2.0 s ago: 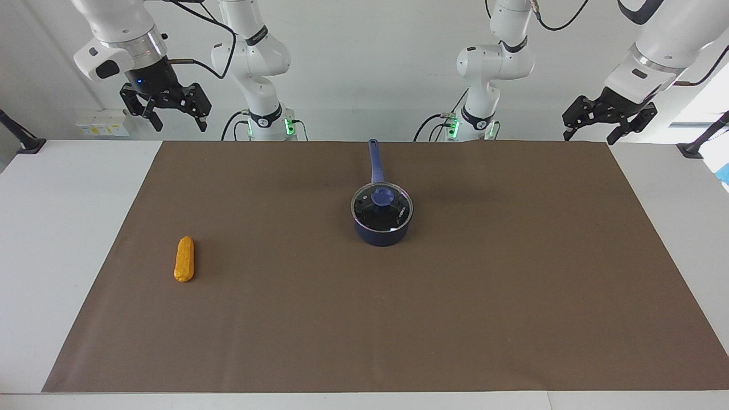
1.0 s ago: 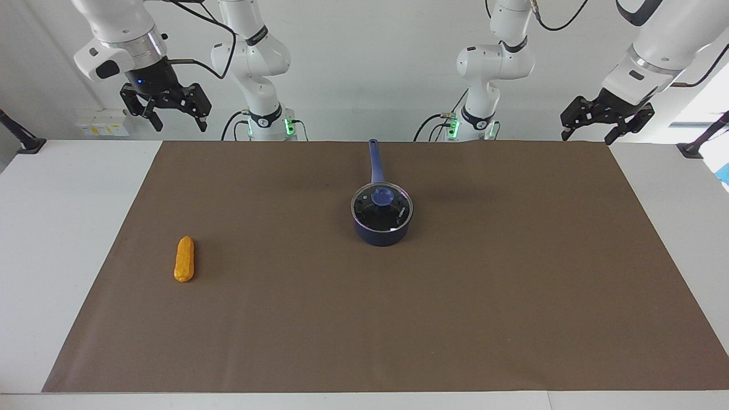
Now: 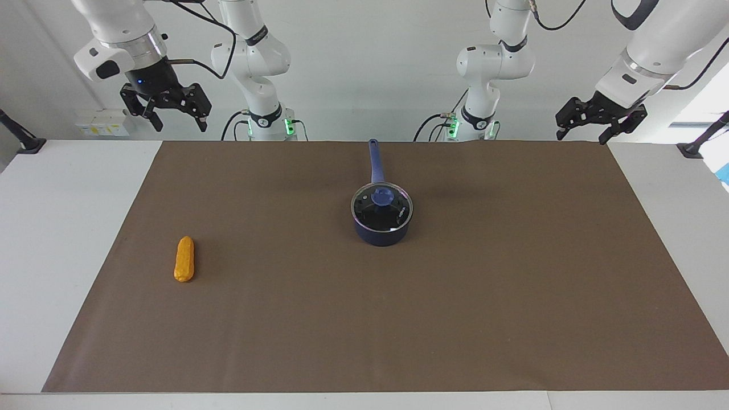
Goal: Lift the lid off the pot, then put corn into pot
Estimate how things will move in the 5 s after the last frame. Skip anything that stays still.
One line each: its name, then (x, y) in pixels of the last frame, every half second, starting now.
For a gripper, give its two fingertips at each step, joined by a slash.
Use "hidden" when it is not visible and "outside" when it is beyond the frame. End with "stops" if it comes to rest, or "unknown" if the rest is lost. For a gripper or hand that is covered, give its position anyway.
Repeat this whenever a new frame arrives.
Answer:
robot's left gripper: (562, 137)/(601, 141) (559, 137)/(599, 140) (537, 149)/(575, 153) (488, 169)/(526, 169) (430, 183)/(465, 181) (386, 201)/(419, 197) (366, 200)/(397, 197) (367, 201)/(398, 197) (371, 203)/(396, 200) (373, 203)/(394, 201) (378, 201)/(393, 199)
robot's right gripper: (161, 128)/(202, 129) (161, 128)/(202, 129) (161, 128)/(202, 129) (161, 128)/(202, 129) (161, 128)/(202, 128) (163, 129)/(204, 130) (167, 140)/(207, 141) (168, 141)/(208, 142) (166, 145)/(206, 146) (172, 196)/(210, 196) (165, 241)/(200, 241)

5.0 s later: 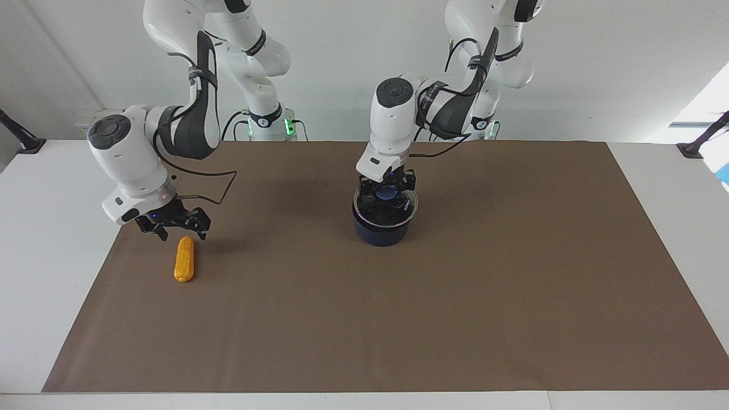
glass lid with blue knob: (385, 202) (414, 200) (462, 204) (508, 210) (553, 210) (567, 212) (558, 219) (549, 223) stops
yellow corn cob: (185, 259) (185, 259) (185, 259) (185, 259) (184, 260) (181, 257) (180, 242) (204, 213) (259, 198) (319, 185) (365, 185)
robot's left gripper: (378, 201)/(393, 199) (407, 199)/(423, 196) (455, 204)/(470, 199) (500, 211)/(514, 206) (547, 211)/(561, 206) (564, 212)/(577, 209) (552, 222)/(564, 218) (544, 224)/(557, 221) (539, 224)/(565, 217) (546, 226)/(574, 221) (531, 225)/(561, 222)
robot's right gripper: (166, 238)/(202, 238) (166, 262)/(200, 261) (164, 266)/(197, 265) (167, 266)/(199, 263) (178, 268)/(192, 266) (174, 270)/(188, 269) (174, 243)/(190, 242) (201, 215)/(217, 214) (255, 201)/(270, 200) (322, 184)/(336, 184) (360, 187)/(374, 187)

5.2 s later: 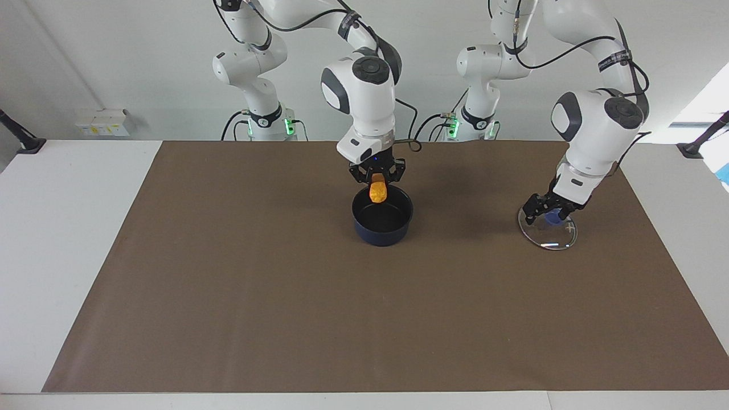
yellow corn cob: (378, 187) (385, 202) (385, 210) (383, 213) (383, 215) (384, 217) (393, 214) stops
robot's left gripper: (530, 223)/(561, 219) (539, 199)/(571, 195) (546, 173)/(581, 171) (556, 145)/(593, 145) stops
robot's right gripper: (371, 190)/(384, 190) (379, 206)/(392, 206) (379, 212)/(392, 212) (377, 215)/(389, 215) (375, 217)/(387, 217) (373, 217)/(393, 217) (366, 208)/(398, 207) (293, 189)/(330, 187) (220, 160)/(259, 158) (183, 149)/(221, 148) (161, 126)/(201, 126)

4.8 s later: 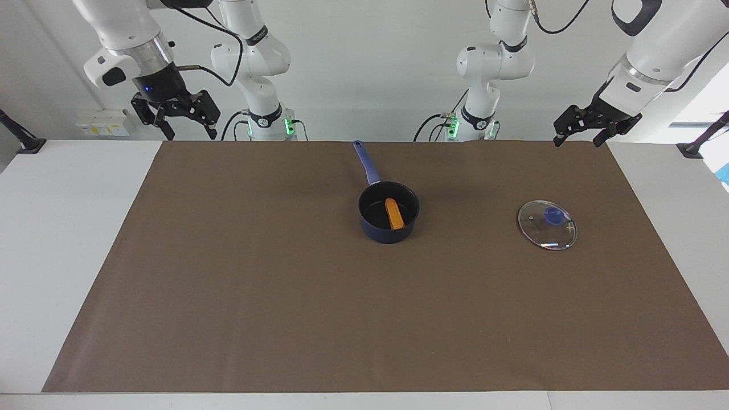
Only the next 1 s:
robot's right gripper: (173, 138)/(213, 138) (160, 122)/(200, 123) (157, 123)/(199, 124)

